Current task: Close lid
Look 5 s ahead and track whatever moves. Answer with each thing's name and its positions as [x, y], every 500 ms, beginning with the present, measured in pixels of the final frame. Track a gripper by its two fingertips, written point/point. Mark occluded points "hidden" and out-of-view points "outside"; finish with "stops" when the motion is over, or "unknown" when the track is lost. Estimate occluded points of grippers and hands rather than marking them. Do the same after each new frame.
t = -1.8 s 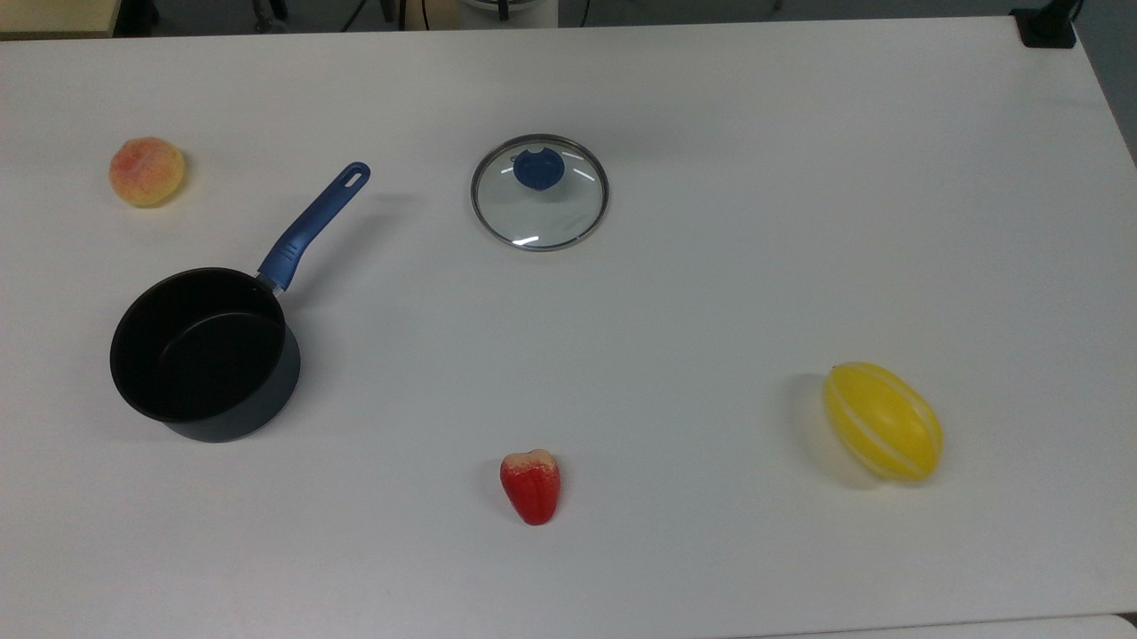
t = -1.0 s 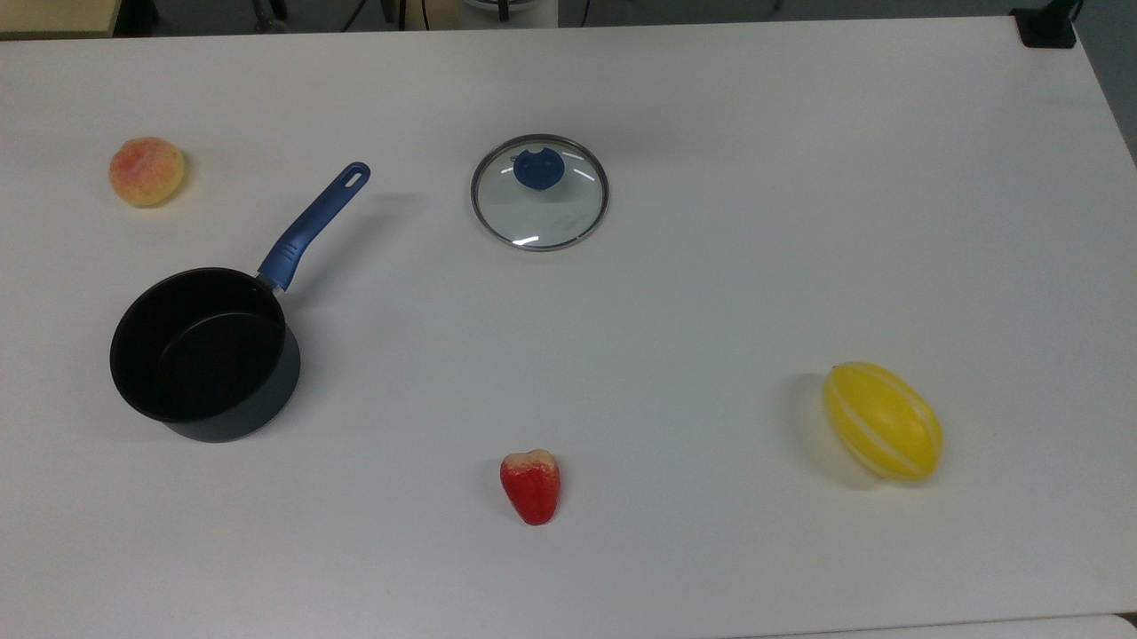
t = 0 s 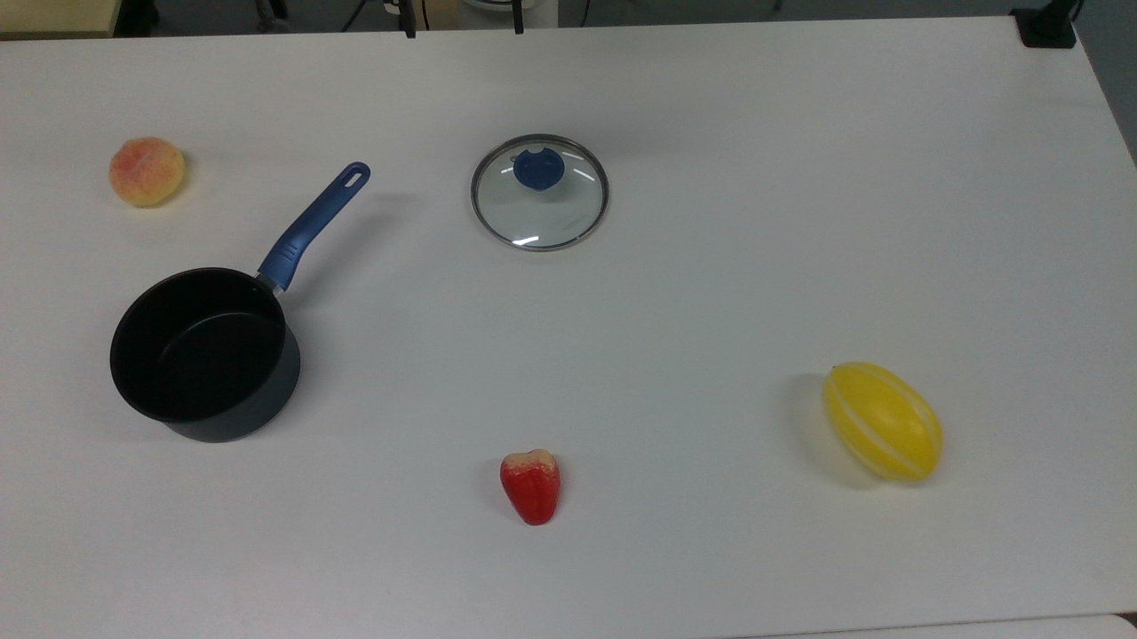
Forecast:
glass lid with blue knob: [540, 192] [540, 192] [540, 192] [540, 192] [540, 192] [540, 192] [540, 192] [541, 192] [543, 184] [547, 161] [528, 130]
gripper: [414, 31]/[512, 27] [454, 55]/[544, 45] [486, 73]/[566, 60] [501, 122]/[575, 108] [514, 157]/[586, 144] [513, 169]/[584, 157] [511, 176]/[576, 165] [519, 178]/[568, 170] [519, 175]/[568, 169] [521, 148]/[575, 142] [502, 104]/[564, 101]

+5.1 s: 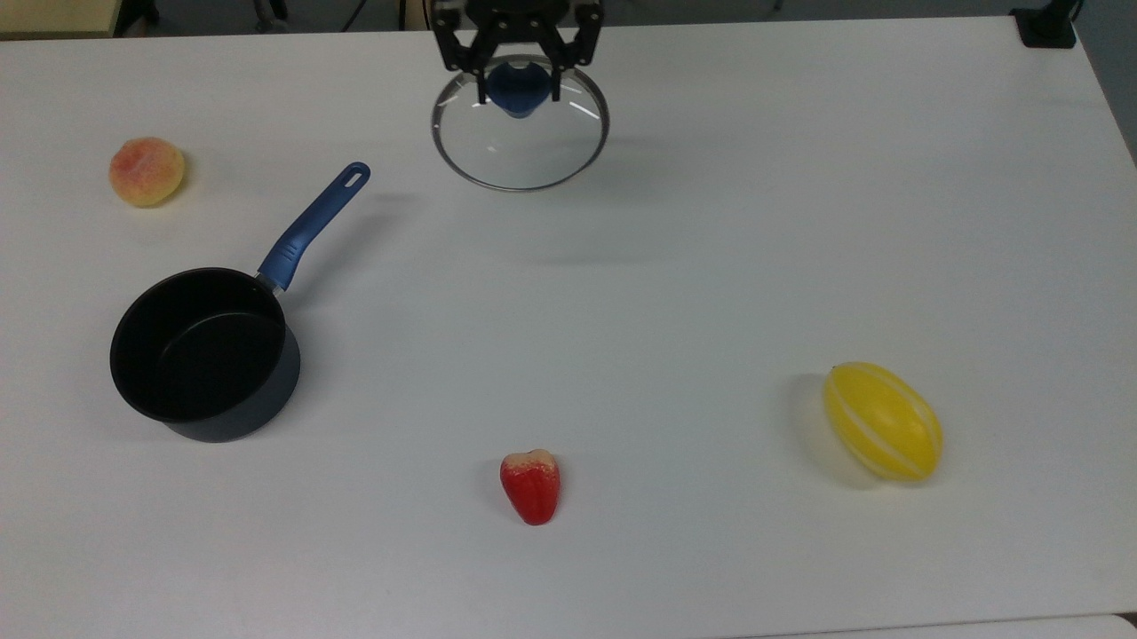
glass lid with blue knob: [521, 122] [411, 156] [313, 219] [224, 254] [192, 301] [176, 329] [183, 335] [190, 339] [195, 339] stops
gripper: [482, 95]/[546, 93] [369, 117]/[438, 126] [269, 186]/[332, 205] [182, 216]/[238, 242] [144, 267]/[198, 295] [140, 294]/[194, 321] [145, 297]/[199, 324] [151, 301]/[205, 328] [159, 304]/[212, 330] stops

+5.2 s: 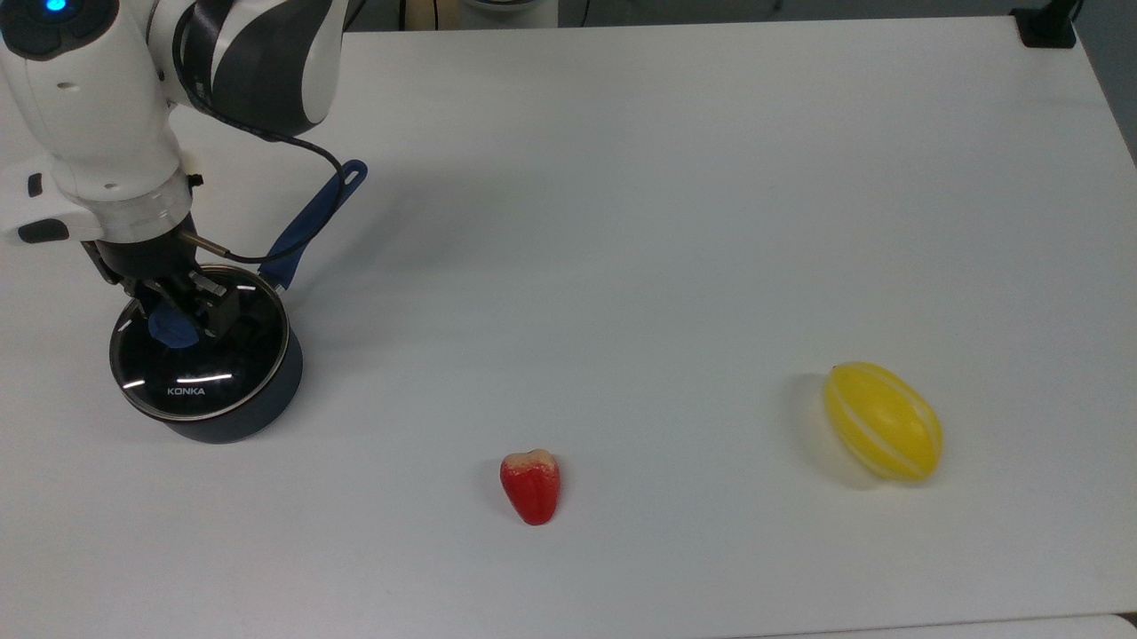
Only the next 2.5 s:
gripper: [158, 314]/[210, 340] [155, 308]/[223, 342] [127, 265]/[206, 304] [187, 145]/[277, 176] outside/[438, 1] outside

